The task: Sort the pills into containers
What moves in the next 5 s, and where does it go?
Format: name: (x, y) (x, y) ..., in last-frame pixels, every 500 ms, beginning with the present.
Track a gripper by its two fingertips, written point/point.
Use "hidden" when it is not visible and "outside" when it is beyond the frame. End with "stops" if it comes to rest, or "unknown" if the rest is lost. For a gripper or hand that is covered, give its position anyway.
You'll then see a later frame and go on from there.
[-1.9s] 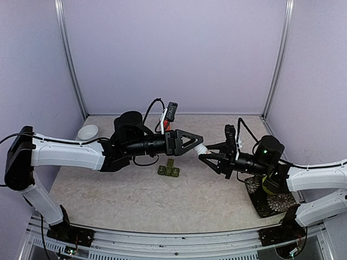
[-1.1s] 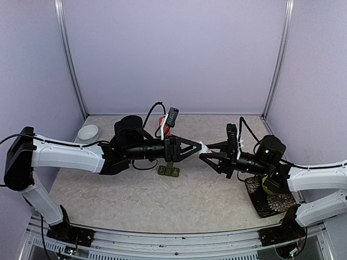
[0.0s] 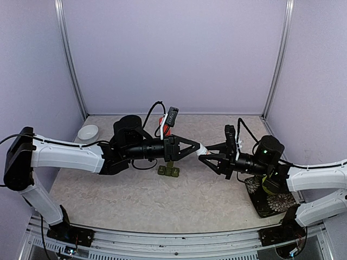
white pill bottle: (204, 151) (204, 151) (203, 151) (204, 151) (206, 150) (208, 151) (209, 152) (211, 151) stops
white bottle cap: (199, 147) (199, 147) (197, 146) (192, 142) (181, 173) (179, 197) (179, 209) stops
robot's left gripper: (197, 145)/(199, 146) (196, 144)/(199, 146) (196, 144)/(199, 145) (191, 141)/(194, 141) (164, 142)/(169, 141) (152, 152)/(158, 152) (165, 172)/(172, 175) (166, 188)/(174, 195) (169, 193)/(177, 201) (169, 196)/(177, 205) (171, 197)/(178, 206)
robot's right gripper: (200, 157)/(202, 150) (200, 156)/(202, 150) (200, 156)/(202, 150) (201, 156)/(204, 150) (204, 155)/(207, 149) (204, 157)/(207, 150) (208, 157)/(211, 150) stops

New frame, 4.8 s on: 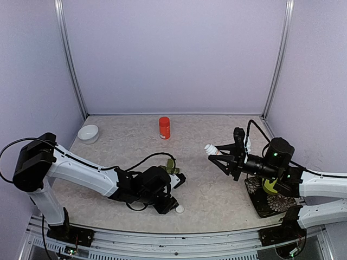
white bottle cap: (179, 209) (181, 212) (182, 215) (181, 219) (181, 219) hidden hidden hidden hidden (180, 193) (176, 196)
robot's left gripper: (170, 197)/(177, 206) (170, 198)/(178, 207) (169, 199)/(176, 207) (170, 197)/(178, 207) (177, 212)/(180, 222) (181, 217)/(183, 225) (183, 222)/(183, 226) (183, 218)/(183, 219) (184, 203)/(185, 204) (180, 194)/(180, 194) (176, 194)/(176, 194)

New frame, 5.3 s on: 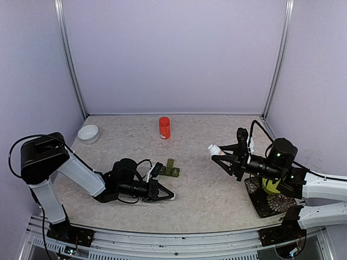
white pill bottle: (216, 151) (216, 151) (216, 152) (215, 153) (215, 153) (218, 150) (220, 149) (221, 149) stops
white bottle cap: (172, 196) (170, 184) (169, 181) (171, 196) (177, 221) hidden hidden hidden hidden hidden hidden
robot's left gripper: (173, 195)/(173, 195) (173, 194)/(173, 194) (169, 171)/(169, 171) (170, 162)/(170, 160) (156, 172)/(159, 165) (171, 196)/(181, 213) (192, 226)/(189, 254) (200, 258)/outside outside outside outside
robot's right gripper: (213, 156)/(216, 149) (213, 156)/(216, 149) (213, 157)/(216, 150) (212, 158)/(215, 151) (212, 158)/(215, 151) (216, 155)/(219, 148) (216, 156)/(220, 150) (218, 155)/(222, 148) stops

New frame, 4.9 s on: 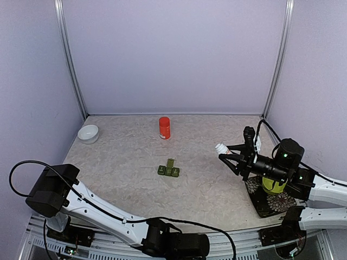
white pill bottle: (223, 149) (222, 151) (223, 151) (224, 150) (219, 151) (210, 154) (196, 155) (181, 157) (176, 160) (175, 162) (176, 163)
robot's left gripper: outside outside outside (200, 221)/(198, 228) (185, 183)/(187, 190) (158, 160)/(162, 164) (142, 152)/(147, 155) (142, 156)/(147, 160) (143, 160)/(149, 164) (142, 159)/(151, 165) (146, 161)/(156, 167)
robot's right gripper: (220, 155)/(224, 149) (220, 156)/(224, 150) (220, 156)/(224, 150) (220, 156)/(224, 150) (219, 156)/(223, 150) (210, 157)/(214, 151) (193, 160)/(197, 154) (177, 158)/(180, 152) (174, 164)/(177, 159) stops

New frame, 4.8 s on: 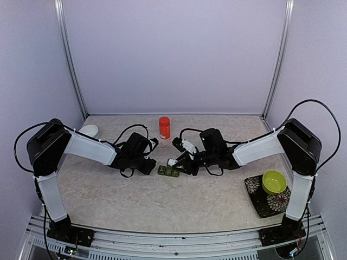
robot's left gripper: (144, 160)/(154, 166) (146, 161)/(156, 167) (147, 162)/(157, 168) (147, 164)/(157, 170) (148, 164)/(158, 171) (150, 165)/(160, 172) (150, 166)/(160, 172) (150, 166)/(160, 172) (150, 166)/(160, 172) (148, 165)/(158, 172) (146, 164)/(157, 171)
robot's right gripper: (174, 167)/(176, 162) (175, 167)/(178, 162) (175, 171)/(178, 167) (173, 170)/(175, 166) (174, 171)/(177, 166) (175, 173)/(178, 168) (176, 174)/(179, 169) stops

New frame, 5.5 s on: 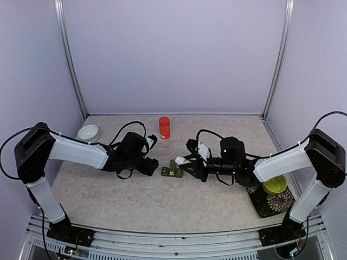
white pill bottle: (183, 162) (197, 149) (206, 145) (206, 146) (205, 148) (204, 149) (202, 150) (200, 150) (201, 150) (202, 147) (202, 144)
robot's left gripper: (142, 157)/(157, 165) (133, 148)/(152, 155) (138, 153)/(153, 160) (141, 157)/(152, 162) (144, 158)/(152, 162) (145, 159)/(152, 162) (146, 159)/(151, 162) (148, 155)/(153, 157) (165, 141)/(170, 144) (183, 136)/(188, 138) (190, 135)/(194, 136)
robot's right gripper: (180, 167)/(183, 160) (196, 152)/(198, 144) (205, 149)/(206, 140) (203, 152)/(204, 143) (202, 154)/(203, 145) (201, 154)/(202, 146) (200, 155)/(201, 147) (198, 155)/(199, 147) (198, 155)/(200, 147) (198, 151)/(202, 143) (198, 148)/(202, 141)

